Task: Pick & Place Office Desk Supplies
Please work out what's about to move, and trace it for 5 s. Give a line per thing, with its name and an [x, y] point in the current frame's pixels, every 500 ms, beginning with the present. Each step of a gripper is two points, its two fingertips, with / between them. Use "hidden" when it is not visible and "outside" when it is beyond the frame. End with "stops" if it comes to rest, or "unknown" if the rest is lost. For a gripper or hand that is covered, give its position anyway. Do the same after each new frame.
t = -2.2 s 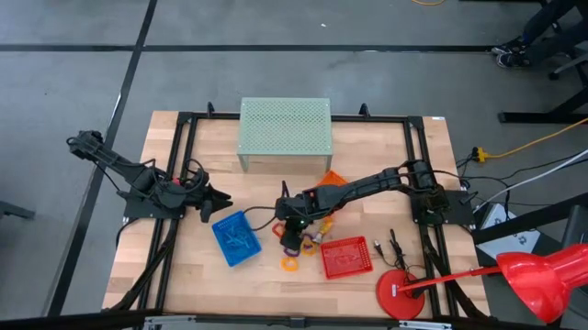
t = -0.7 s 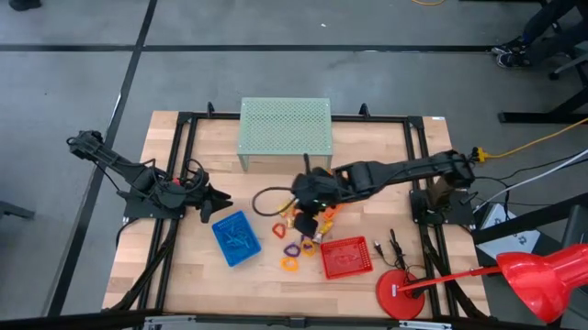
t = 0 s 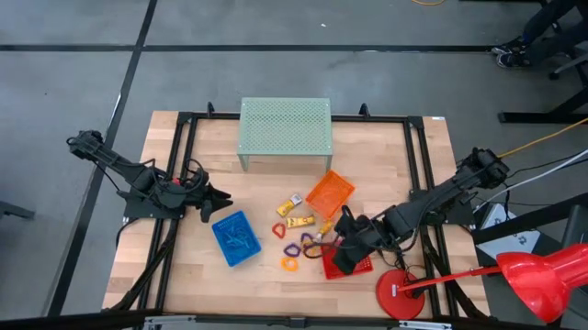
robot's left gripper: [232, 198]/[233, 204] [232, 197]/[234, 203] [232, 197]/[234, 203] [232, 198]/[234, 203] [232, 197]/[234, 203] [232, 196]/[234, 202] [232, 196]/[234, 201] [232, 196]/[234, 201] [233, 189]/[234, 194] [209, 187]/[206, 191] [219, 210]/[218, 213]
robot's right gripper: [337, 249]/[337, 249] [335, 256]/[341, 248] [303, 245]/[306, 237] [286, 229]/[286, 219] [285, 230]/[286, 221] [278, 235]/[278, 226] [280, 241]/[279, 232] [285, 243]/[283, 234] [283, 235]/[283, 234] [282, 240]/[282, 239] [278, 240]/[278, 240]

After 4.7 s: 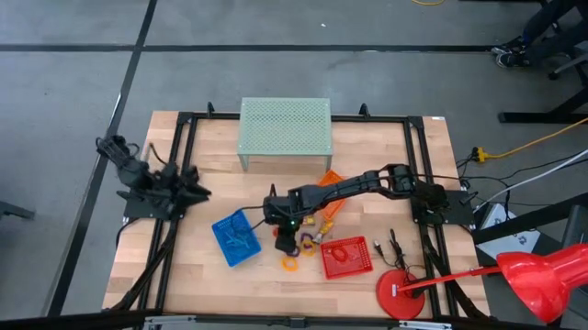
red hair tie: [279, 230] [275, 232] hidden hidden hidden hidden hidden hidden [344, 264] stops
robot's left gripper: [210, 194]/[207, 199] [222, 214]/[221, 215] [223, 212]/[222, 213] [222, 215]/[222, 216] [222, 215]/[222, 216] [226, 210]/[226, 211] [232, 191]/[232, 192] [232, 184]/[232, 185] stops
robot's right gripper: [281, 240]/[281, 240] [275, 240]/[275, 240] [275, 243]/[275, 243] [295, 248]/[295, 248] [316, 249]/[316, 249] [332, 261]/[332, 261] [341, 267]/[346, 259] [310, 248]/[315, 238] [296, 253]/[298, 245] [284, 257]/[287, 249] [287, 249]/[288, 248]

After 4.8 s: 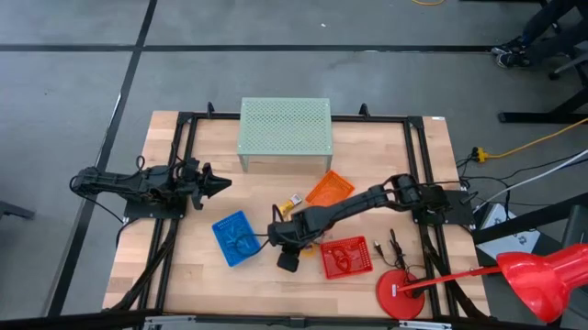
robot's right gripper: [287, 252]/[288, 249] [285, 236]/[285, 236] [322, 233]/[322, 232] [341, 261]/[341, 260] [340, 262]/[343, 256] [312, 243]/[316, 233] [295, 260]/[298, 253] [291, 258]/[294, 251] [304, 246]/[306, 239] [304, 248]/[307, 240] [305, 242]/[305, 241]

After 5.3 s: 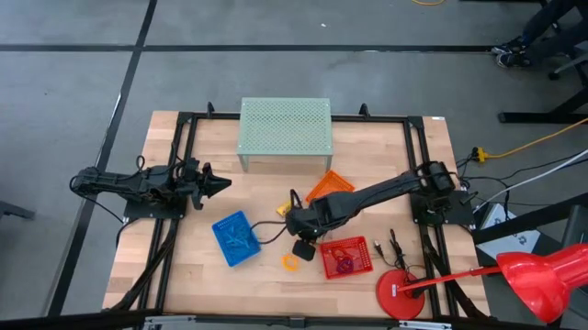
robot's right gripper: [302, 236]/[302, 236] [302, 247]/[305, 237] [305, 249]/[307, 242] [306, 246]/[306, 245] [300, 244]/[300, 243] [298, 246]/[300, 240] [292, 238]/[295, 233] [295, 238]/[299, 232] [297, 234]/[298, 233] [297, 233]/[297, 233] [307, 226]/[307, 226]

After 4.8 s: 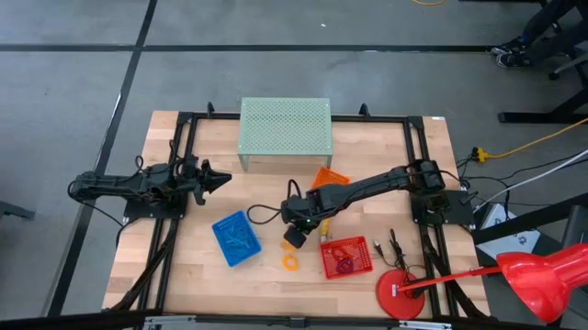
purple hair tie: hidden [314, 231] hidden hidden hidden [350, 257] stops
robot's right gripper: [301, 228]/[301, 228] [323, 230]/[323, 230] [359, 252]/[359, 252] [352, 255]/[353, 254] [343, 256]/[351, 248] [304, 230]/[309, 225] [283, 234]/[289, 230] [286, 244]/[292, 239] stops

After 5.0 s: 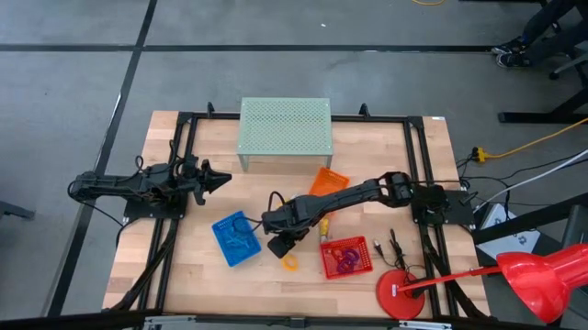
robot's right gripper: [288, 244]/[294, 239] [283, 236]/[289, 230] [280, 234]/[286, 229] [282, 235]/[287, 231] [284, 232]/[284, 232] [288, 229]/[289, 229] [314, 223]/[314, 223] [342, 243]/[342, 243] [339, 258]/[339, 258] [342, 259]/[342, 258] [334, 260]/[342, 255]

